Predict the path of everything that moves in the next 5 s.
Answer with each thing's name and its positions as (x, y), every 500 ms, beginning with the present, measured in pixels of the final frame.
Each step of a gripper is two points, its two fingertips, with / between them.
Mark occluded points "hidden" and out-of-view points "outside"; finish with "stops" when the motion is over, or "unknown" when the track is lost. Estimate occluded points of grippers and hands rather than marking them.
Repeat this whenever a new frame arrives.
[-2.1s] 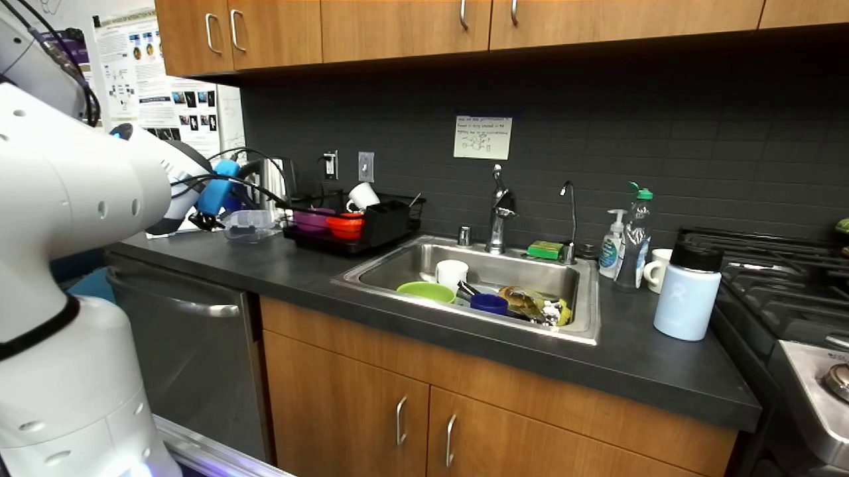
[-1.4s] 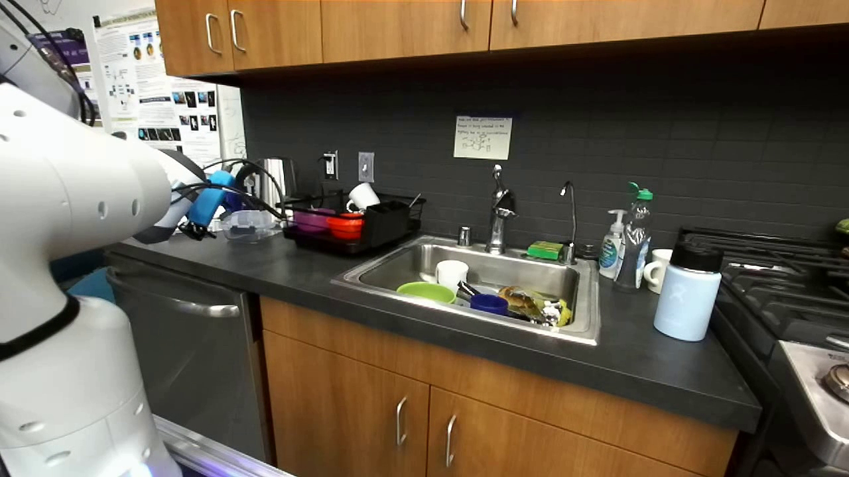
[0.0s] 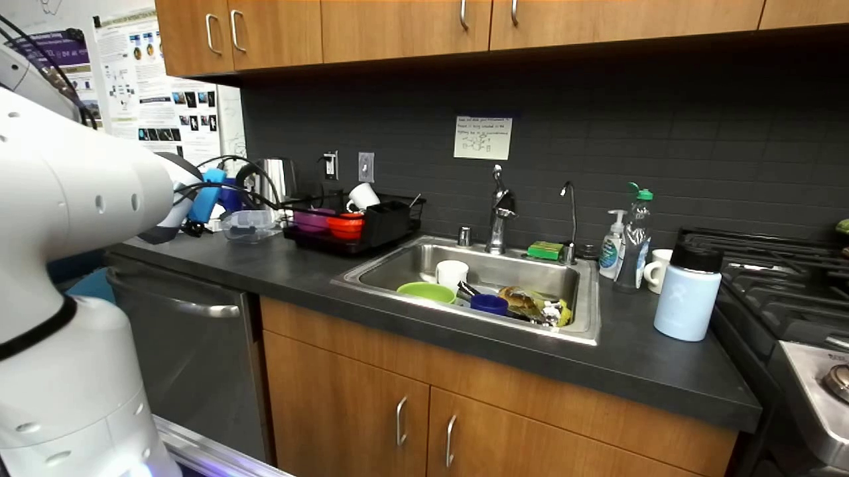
gripper: (220, 205)/(210, 232) (223, 209)/(214, 237) (223, 209)/(215, 236) (227, 208)/(221, 236) (234, 210)/(230, 234) (235, 220)/(234, 231) (235, 217)/(234, 228) (235, 214)/(234, 224) (228, 205)/(227, 215) (224, 208)/(223, 218) (220, 216)/(220, 224)

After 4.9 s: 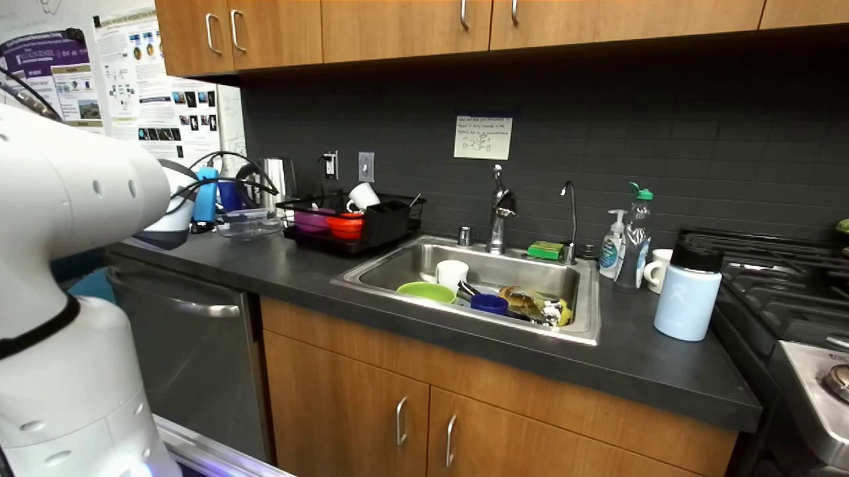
clear plastic lid: (247, 215) (244, 219) (244, 219) (244, 216) (244, 210) (248, 201) (254, 192) (260, 183) (281, 155) (296, 158) (305, 166)
gripper: (221, 216)/(220, 224) (218, 215)/(216, 235) (217, 215)/(215, 236) (216, 219)/(215, 228) (217, 213)/(216, 220) (222, 193)/(222, 197) (226, 178)/(226, 182) (231, 175)/(232, 179) (244, 144)/(245, 149) (265, 143)/(265, 148) (279, 153)/(279, 157)

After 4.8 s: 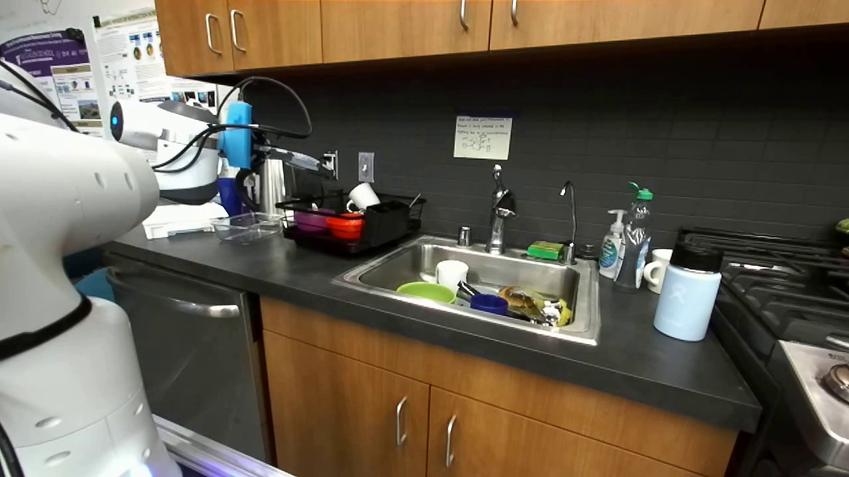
clear plastic lid: (304, 163) (307, 171) (297, 189) (297, 189) (308, 187) (317, 197) (319, 206) stops
gripper: (274, 150)/(274, 154) (282, 158)/(281, 162) (268, 180)/(268, 184) (269, 180)/(268, 184) (286, 175)/(285, 180) (297, 172)/(296, 183) (292, 173)/(291, 199) (287, 166)/(283, 195) (282, 190)/(277, 218) (264, 242)/(256, 269) (245, 266)/(235, 294)

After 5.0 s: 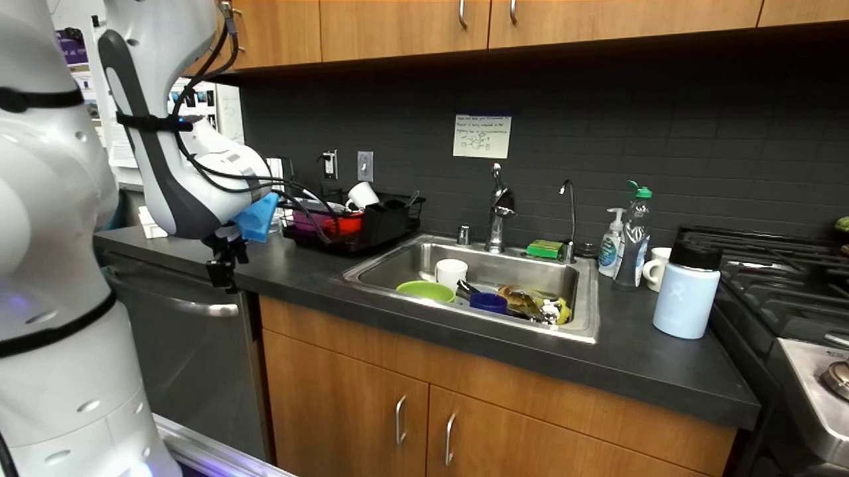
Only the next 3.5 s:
gripper: (245, 266)/(235, 294) (238, 270)/(230, 298) (238, 274)/(231, 302) (247, 285)/(243, 313) (249, 287)/(247, 314) (255, 298)/(252, 325) (254, 304)/(249, 331) (215, 288)/(209, 317)

